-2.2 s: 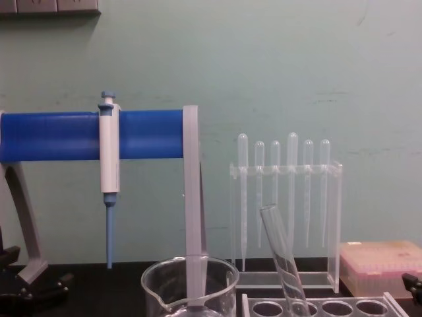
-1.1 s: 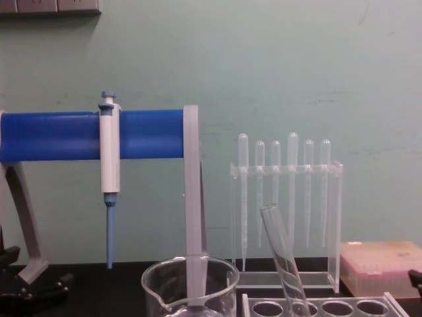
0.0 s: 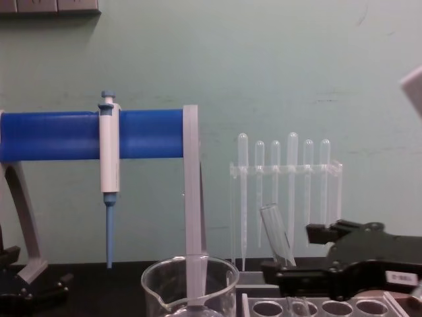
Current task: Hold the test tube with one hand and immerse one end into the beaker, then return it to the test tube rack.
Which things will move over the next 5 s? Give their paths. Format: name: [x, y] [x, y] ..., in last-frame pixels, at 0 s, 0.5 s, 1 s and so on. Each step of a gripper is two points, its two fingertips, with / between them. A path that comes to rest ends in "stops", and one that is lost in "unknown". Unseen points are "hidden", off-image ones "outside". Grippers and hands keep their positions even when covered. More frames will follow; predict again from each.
glass test tube: [293, 292] [293, 292] [294, 291] [300, 264] [311, 198] [313, 190] [313, 190] [313, 191] [313, 191] [313, 191] [271, 164]
robot's right gripper: [270, 273]/[312, 234] [250, 283]/[290, 246] [255, 263]/[280, 242] [266, 236]/[277, 229] [288, 147]/[300, 143] [291, 136]/[304, 133] [291, 138]/[303, 135] [291, 139]/[303, 135] [291, 139]/[303, 135] [291, 139]/[303, 135] [261, 103]/[273, 100]

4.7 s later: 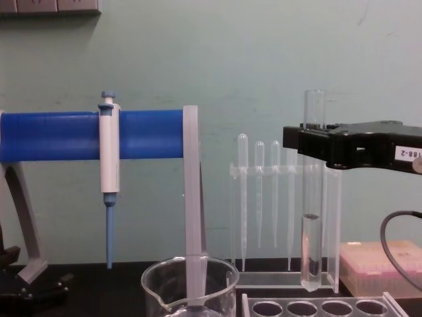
glass test tube: [313, 191] [243, 147] [193, 203] [194, 223] [194, 243] [194, 264] stops
robot's right gripper: [290, 138]/[303, 135] [223, 95]/[236, 93] [171, 157]/[184, 153] [172, 216]/[184, 210] stops

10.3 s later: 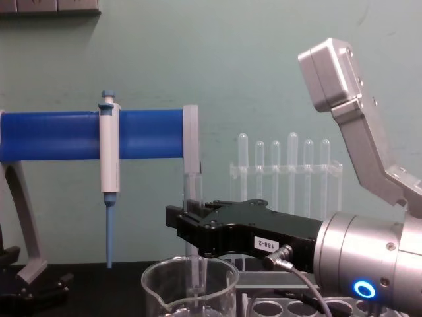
glass test tube: [194, 264] [194, 264] [194, 264] [194, 264] [194, 264] [215, 194] [236, 125] [260, 147] [286, 191] [306, 230] [308, 254]
robot's right gripper: [173, 216]/[186, 210] [173, 216]/[186, 210] [173, 216]/[186, 210] [173, 216]/[186, 210] [173, 216]/[186, 210] [167, 156]/[180, 151] [199, 63]/[212, 60] [279, 110]/[291, 106] [284, 171]/[296, 166] [285, 181]/[297, 175] [287, 205]/[299, 200]

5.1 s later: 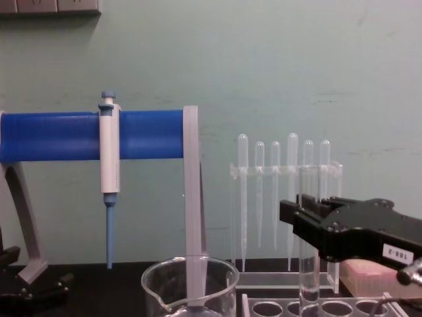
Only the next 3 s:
glass test tube: [309, 258] [302, 283] [296, 292] stops
robot's right gripper: [287, 211]/[299, 205] [279, 241]/[290, 234] [272, 260]/[300, 240] [359, 282]/[415, 248] outside outside outside

